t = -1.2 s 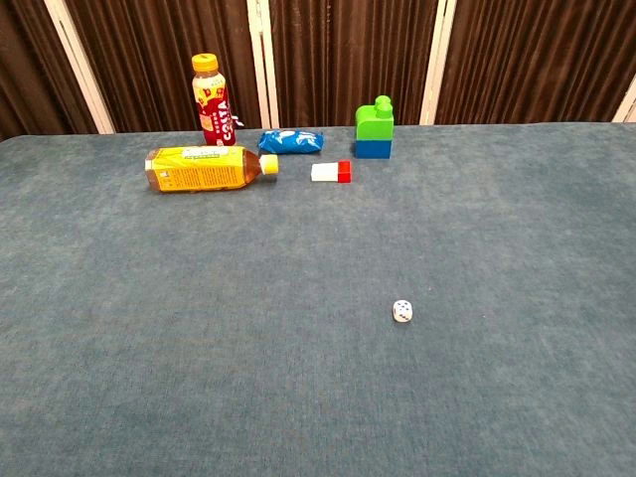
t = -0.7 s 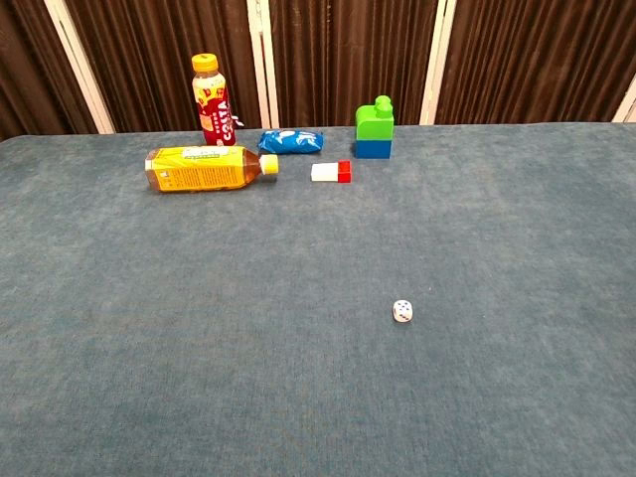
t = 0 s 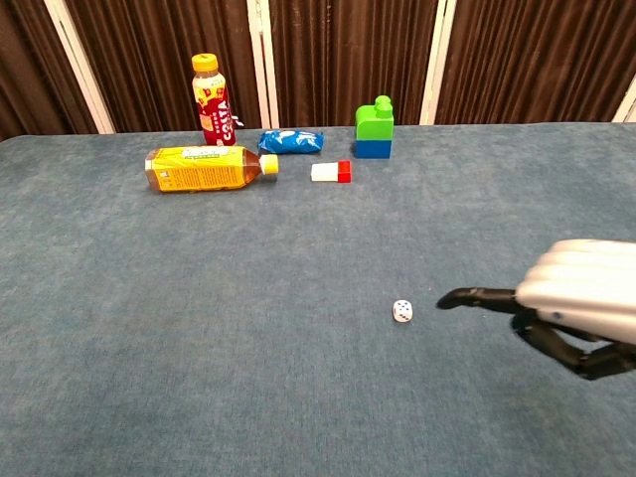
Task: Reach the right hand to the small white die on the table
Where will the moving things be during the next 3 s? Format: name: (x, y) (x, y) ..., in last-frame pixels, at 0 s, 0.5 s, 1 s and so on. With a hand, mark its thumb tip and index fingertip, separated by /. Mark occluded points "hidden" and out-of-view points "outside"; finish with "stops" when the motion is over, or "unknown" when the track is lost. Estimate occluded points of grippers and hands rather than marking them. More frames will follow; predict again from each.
small white die: (402, 311) (402, 311) (402, 311) (402, 314) (403, 319) stops
five-fingered robot hand: (516, 322)/(438, 305) (471, 317)/(402, 305) (468, 312)/(402, 302) (469, 321)/(402, 310) (470, 338)/(399, 326) (511, 315)/(428, 268) (570, 264)/(477, 164)

